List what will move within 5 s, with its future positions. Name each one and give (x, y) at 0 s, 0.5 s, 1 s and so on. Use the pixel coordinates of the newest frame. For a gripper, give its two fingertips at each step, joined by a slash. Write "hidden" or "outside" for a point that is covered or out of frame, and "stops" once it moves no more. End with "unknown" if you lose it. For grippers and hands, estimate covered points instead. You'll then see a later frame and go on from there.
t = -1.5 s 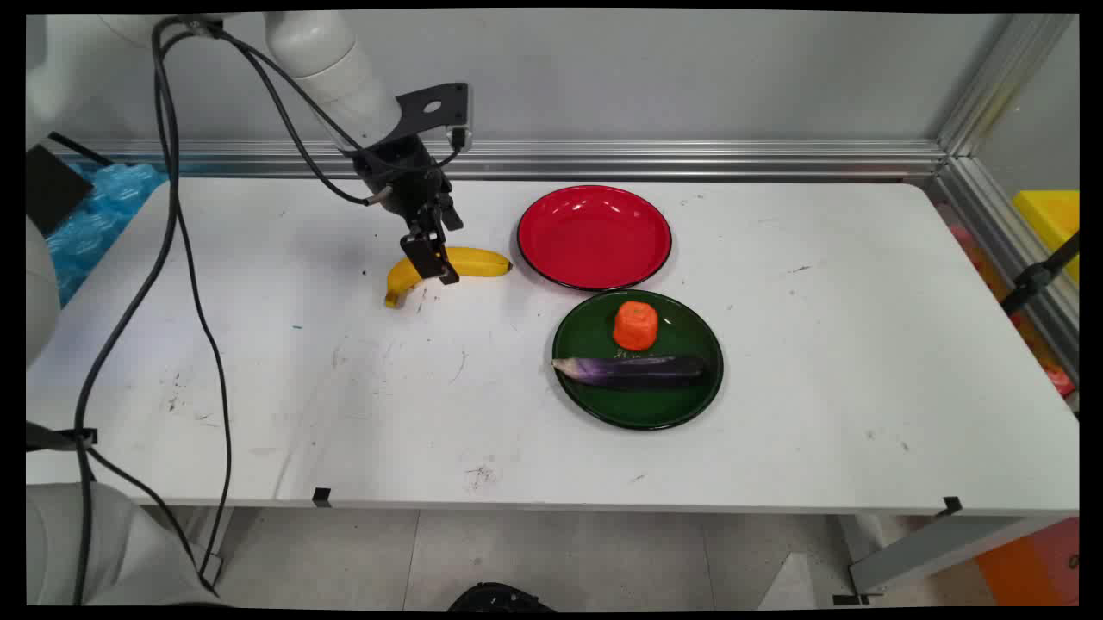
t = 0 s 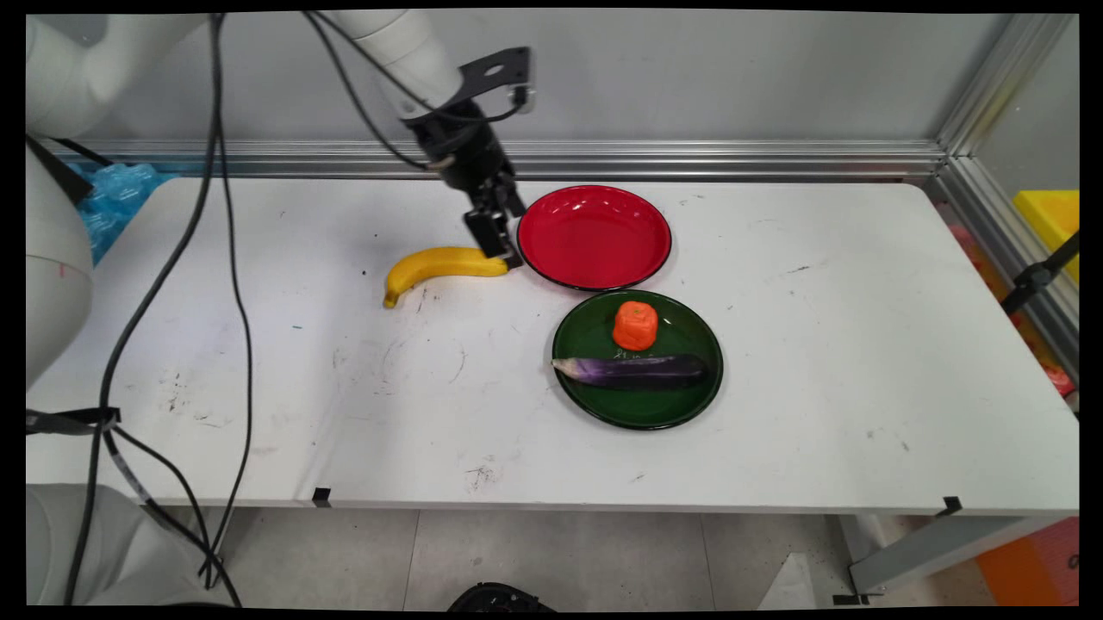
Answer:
orange carrot piece: (636, 325) (636, 325) (636, 325) (636, 325) (636, 325) (636, 325) (636, 325) (636, 325) (637, 319) (640, 296) (599, 266)
black robot gripper: (515, 263)/(521, 212) (584, 262)/(584, 209) (624, 286)/(622, 231) (637, 315)/(635, 258) (641, 330)/(641, 275) (640, 336)/(640, 282) (638, 340)/(640, 287) (641, 336)/(639, 305) (642, 329)/(640, 298) (645, 304)/(646, 271) (602, 273)/(604, 240)

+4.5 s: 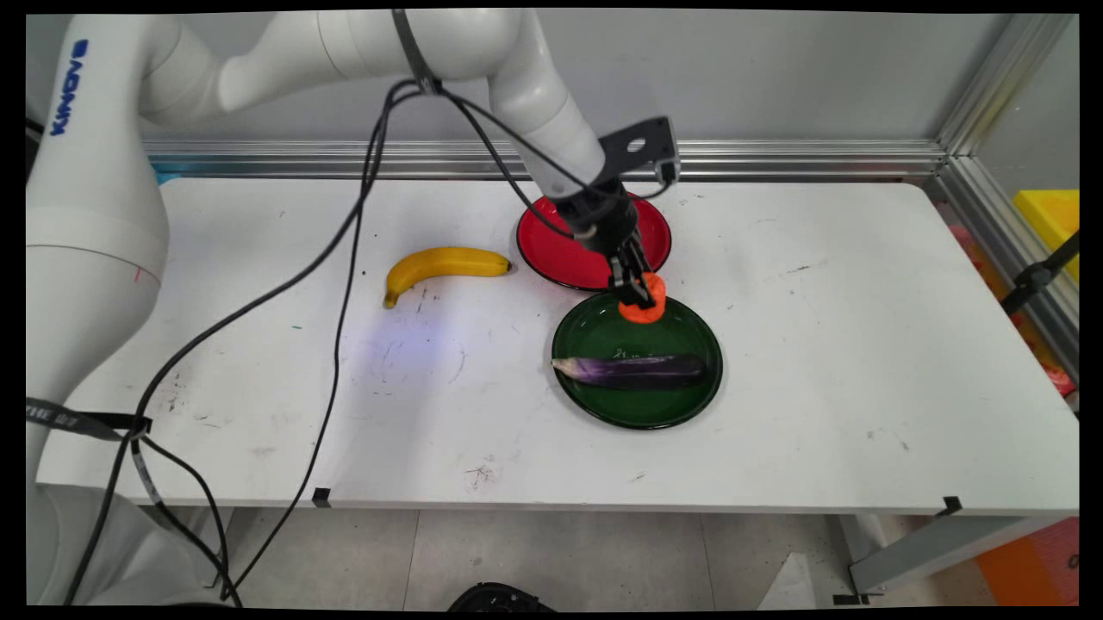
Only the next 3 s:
orange carrot piece: (643, 298) (604, 267) (533, 260) (495, 274) (462, 288) (463, 300) (476, 303)
black robot gripper: (648, 307)/(648, 274) (607, 273)/(609, 241) (534, 267)/(539, 234) (496, 282)/(503, 249) (462, 296)/(472, 263) (463, 308)/(471, 277) (476, 312)/(484, 281)

